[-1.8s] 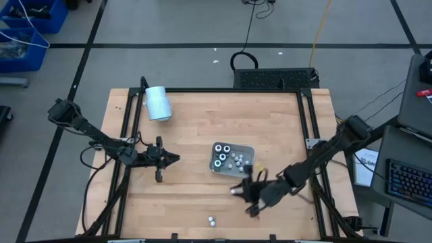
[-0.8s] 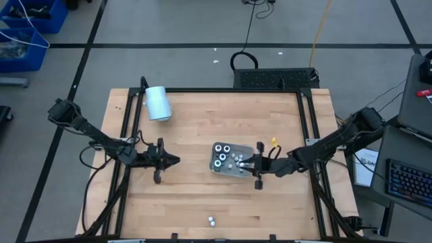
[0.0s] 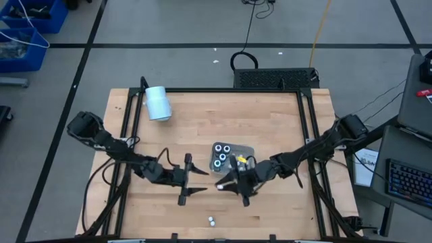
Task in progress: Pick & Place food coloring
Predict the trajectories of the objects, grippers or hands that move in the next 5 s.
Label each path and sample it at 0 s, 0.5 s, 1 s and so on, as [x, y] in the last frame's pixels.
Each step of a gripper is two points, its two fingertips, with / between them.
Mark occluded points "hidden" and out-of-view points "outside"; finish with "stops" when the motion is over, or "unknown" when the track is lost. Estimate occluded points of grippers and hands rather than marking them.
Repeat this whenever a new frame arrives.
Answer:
red food coloring bottle: [220, 187] [217, 184] [216, 182] [215, 181] [215, 180] [215, 180] [215, 181] [215, 181] [216, 180] [217, 176] [218, 172]
robot's left gripper: [210, 175]/[208, 189] [213, 178]/[208, 193] [216, 175]/[211, 189] [217, 175]/[213, 188] [216, 177]/[213, 186] [216, 180]/[213, 186] [215, 181]/[213, 185] [216, 180]/[214, 183] [216, 180]/[215, 183] [218, 174]/[217, 177] [217, 173]/[216, 176]
robot's right gripper: [217, 186]/[216, 183] [215, 185]/[214, 181] [214, 186]/[213, 183] [213, 182]/[212, 179] [213, 181]/[212, 178] [213, 180]/[212, 177] [211, 181]/[210, 177] [212, 180]/[211, 175] [218, 183]/[217, 178] [219, 185]/[217, 181] [220, 177]/[219, 174]

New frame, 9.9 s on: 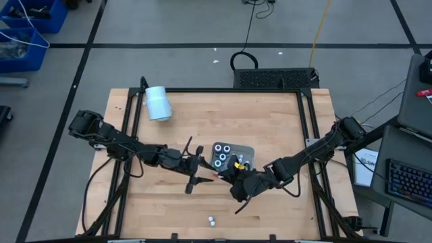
red food coloring bottle: [219, 175] [233, 167] [244, 158] [247, 153] stops
robot's left gripper: [217, 170]/[215, 180] [206, 181]/[201, 194] stops
robot's right gripper: [220, 175]/[219, 173] [237, 167]/[236, 164] [242, 161]/[242, 158] [244, 160]/[244, 158] [243, 157]/[244, 155] [243, 158]/[244, 156] [249, 157]/[249, 154] [247, 157]/[247, 155] stops

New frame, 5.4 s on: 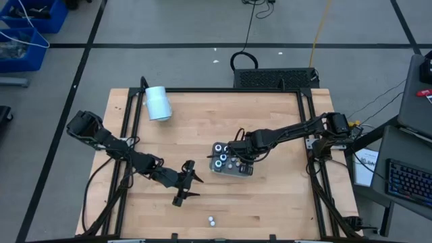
robot's left gripper: [204, 183]/[201, 195] [204, 183]/[201, 195] [204, 183]/[201, 195] [204, 183]/[201, 195] [205, 183]/[201, 195] [205, 183]/[201, 195] [205, 183]/[201, 195] [205, 183]/[201, 195] [205, 182]/[202, 194] [205, 182]/[202, 194] [203, 194]/[199, 206]
robot's right gripper: [245, 158]/[245, 155] [245, 156]/[246, 153] [248, 155]/[249, 153] [249, 159]/[248, 157] [249, 161]/[249, 158] [248, 158]/[247, 154] [244, 156]/[243, 150] [246, 159]/[246, 159] [267, 155]/[267, 155] [271, 157]/[271, 157] [272, 159]/[272, 159]

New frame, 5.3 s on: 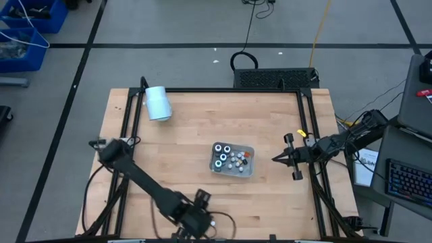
robot's left gripper: [207, 211]/[201, 223] [215, 214]/[208, 224] [214, 214]/[207, 224] [216, 215]/[209, 225] [216, 214]/[209, 224] [213, 216]/[209, 222] [213, 216]/[209, 221] [216, 215]/[212, 220] stops

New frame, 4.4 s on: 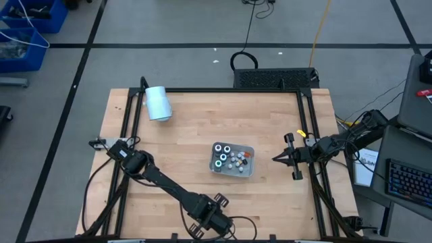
robot's left gripper: [216, 216]/[212, 221] [217, 216]/[213, 220] [217, 216]/[213, 221] [218, 215]/[212, 223] [218, 214]/[213, 220] [216, 214]/[212, 219] [214, 213]/[212, 217] [231, 186]/[228, 189] [233, 158]/[231, 160] [237, 156]/[234, 158] [240, 164]/[237, 166]

